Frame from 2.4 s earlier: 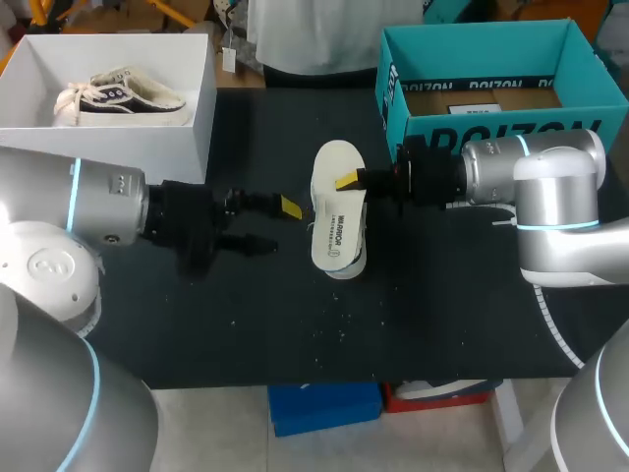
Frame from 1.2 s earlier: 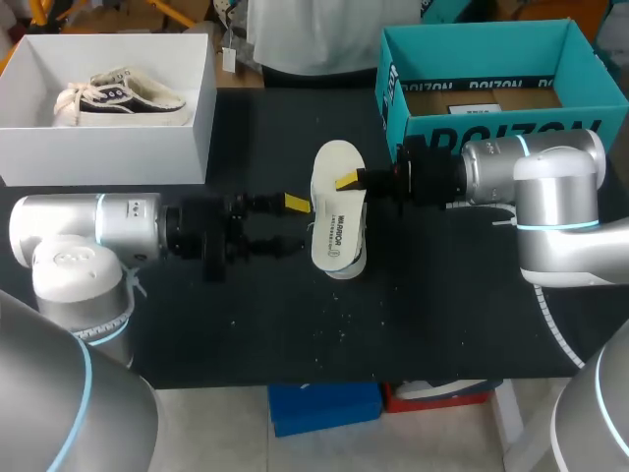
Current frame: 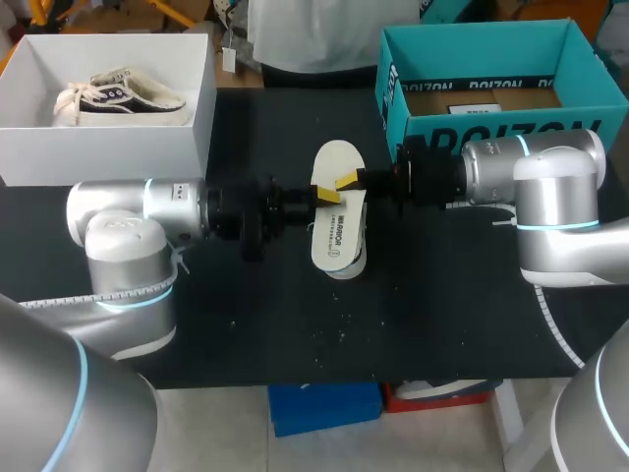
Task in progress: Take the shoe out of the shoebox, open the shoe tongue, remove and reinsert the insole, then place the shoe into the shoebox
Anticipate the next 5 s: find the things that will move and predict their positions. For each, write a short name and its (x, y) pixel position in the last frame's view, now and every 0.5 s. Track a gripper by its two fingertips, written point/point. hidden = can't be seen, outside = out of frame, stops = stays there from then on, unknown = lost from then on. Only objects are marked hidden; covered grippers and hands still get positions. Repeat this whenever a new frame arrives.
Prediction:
white insole: (337, 205) (330, 222) (322, 240) (315, 246) (305, 256) (302, 266) (311, 263) (324, 256) (334, 248) (340, 241) (342, 238)
robot's left gripper: (340, 201)/(340, 213) (342, 203)/(342, 205) (334, 223)/(334, 225) (315, 243)/(314, 246) (308, 259)/(307, 261) (310, 264)/(309, 266) (311, 270)/(309, 272) (328, 260)/(326, 262) (338, 247)/(336, 249) (348, 235)/(346, 236) (358, 225)/(340, 240)
robot's right gripper: (334, 187)/(334, 189) (334, 184)/(335, 191) (354, 179)/(364, 210) (385, 186)/(400, 221) (394, 198)/(413, 231) (434, 207)/(458, 243) (458, 215)/(482, 252) stops

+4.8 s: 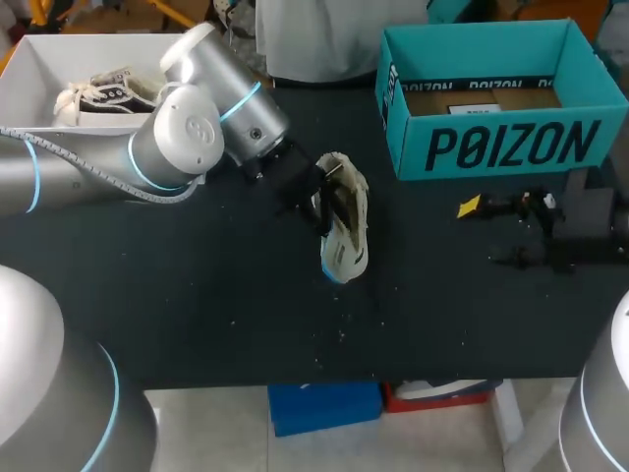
white insole: (342, 239) (342, 237) (342, 237) (342, 228) (342, 221) stops
robot's left gripper: (351, 231)/(343, 237) (353, 235)/(336, 249) (339, 258)/(335, 261) (338, 247)/(336, 249) (338, 233)/(337, 236) (340, 232)/(338, 234) (338, 235)/(336, 236) (357, 230)/(334, 243) (357, 213)/(327, 229) (329, 237)/(329, 237) (333, 247)/(333, 247)

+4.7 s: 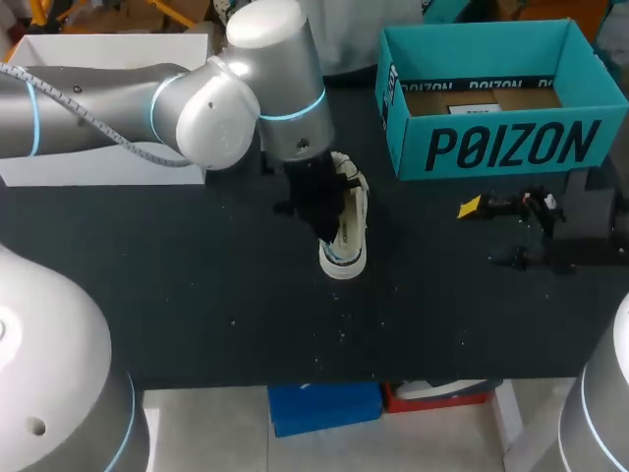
robot's left gripper: (333, 241)/(332, 241) (334, 249)/(334, 249) (351, 243)/(351, 243) (343, 166)/(343, 166) (321, 124)/(321, 124) (336, 136)/(336, 136) (344, 179)/(344, 179) (350, 197)/(350, 197) (328, 166)/(320, 181) (267, 151)/(253, 192) (217, 157)/(206, 203)

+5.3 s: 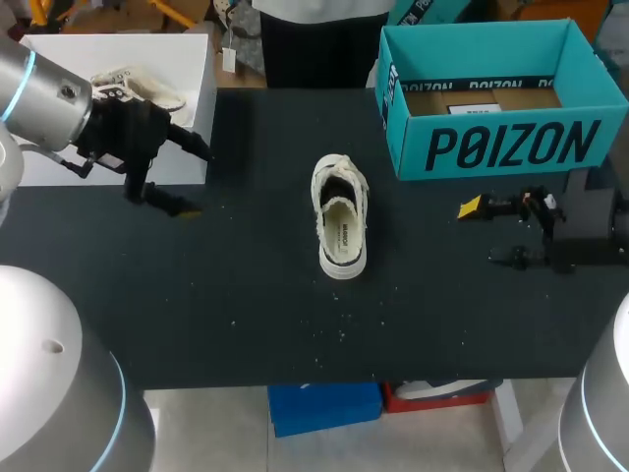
white insole: (340, 218) (340, 218) (340, 218) (340, 218) (340, 218) (340, 218) (340, 218) (340, 218) (340, 218) (340, 217) (361, 201)
black and cream canvas shoe: (340, 215) (340, 215) (340, 215) (340, 215) (340, 215) (340, 215) (340, 215) (340, 215) (340, 215) (340, 213) (359, 196)
robot's right gripper: (461, 215)/(485, 252) (461, 215)/(485, 252) (460, 214)/(484, 251) (409, 175)/(450, 205) (376, 156)/(422, 180) (364, 166)/(413, 174) (348, 182)/(397, 184) (348, 195)/(385, 195) (351, 211)/(371, 211) (359, 212)/(360, 212) (375, 192)/(376, 192)

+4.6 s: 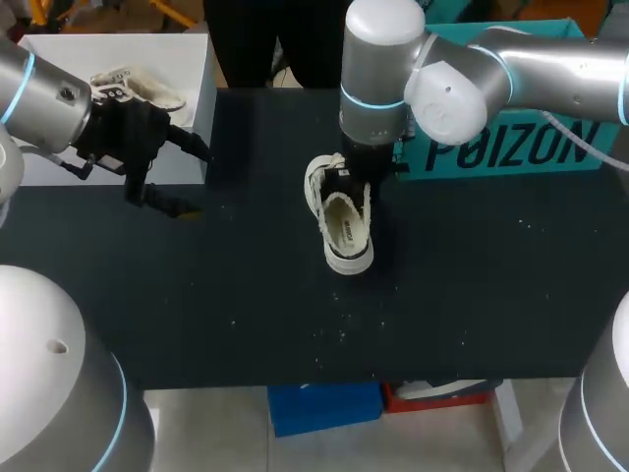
white insole: (340, 216) (366, 198) (394, 169) (430, 146) (495, 111) (528, 76) (517, 64) (507, 84) (503, 98) hidden hidden
black and cream canvas shoe: (340, 212) (364, 192) (388, 162) (423, 140) (490, 105) (524, 70) (515, 58) (504, 79) (499, 100) (493, 114) (488, 121)
robot's right gripper: (360, 210)/(361, 210) (381, 184)/(382, 184) (407, 141)/(408, 140) (418, 131)/(418, 130) (492, 92)/(492, 91) (527, 54)/(527, 53) (513, 42)/(513, 41) (502, 68)/(501, 68) (497, 92)/(497, 91) (494, 109)/(493, 108) (490, 112)/(489, 106)

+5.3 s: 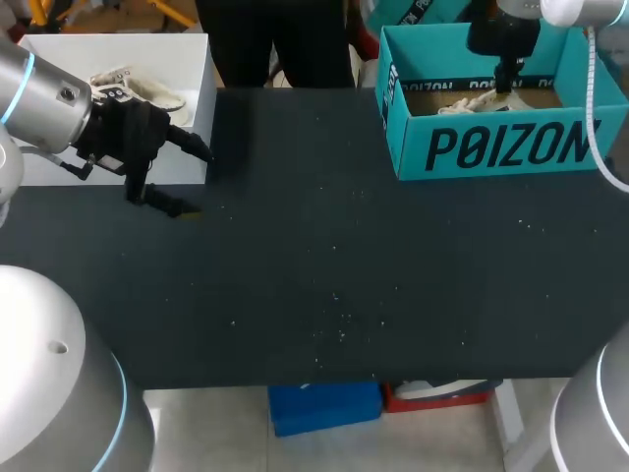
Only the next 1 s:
robot's right gripper: (496, 101)/(495, 95) (511, 88)/(518, 65) (495, 86)/(525, 65)

